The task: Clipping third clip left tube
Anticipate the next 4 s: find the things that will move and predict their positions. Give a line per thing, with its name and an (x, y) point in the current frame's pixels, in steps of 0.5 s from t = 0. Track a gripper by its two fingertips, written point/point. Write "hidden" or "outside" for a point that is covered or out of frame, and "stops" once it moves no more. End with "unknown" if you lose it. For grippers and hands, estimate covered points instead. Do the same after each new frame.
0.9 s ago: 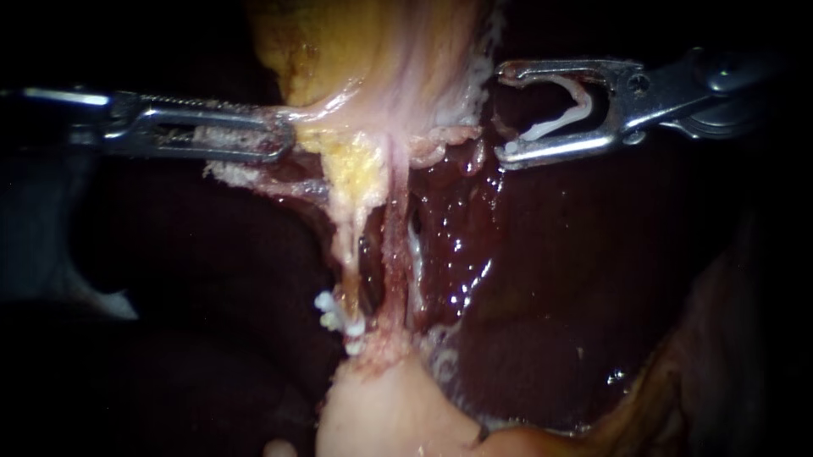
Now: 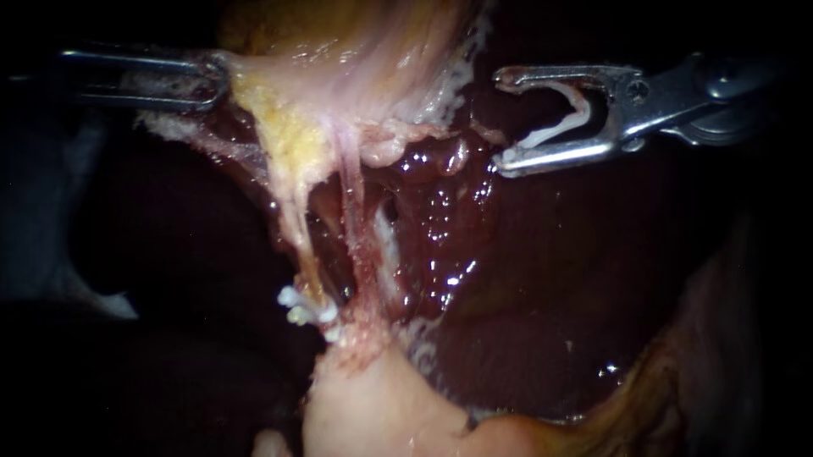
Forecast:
white surgical clip: (550, 114) (494, 170) (438, 227) (398, 260) (348, 277) (309, 274) (293, 244) (291, 249) (288, 255)
left gripper: (229, 85)/(229, 67) (231, 89)/(231, 71) (234, 93)/(233, 75) (236, 96)/(235, 79) (239, 98)/(238, 80) (242, 100)/(241, 82) stops
right gripper: (495, 79)/(495, 165) (440, 135)/(439, 221) (385, 191)/(382, 276) (347, 228)/(343, 310) (294, 244)/(295, 327) (255, 241)/(254, 323) (242, 214)/(234, 290) (239, 219)/(229, 294) (236, 226)/(224, 297)

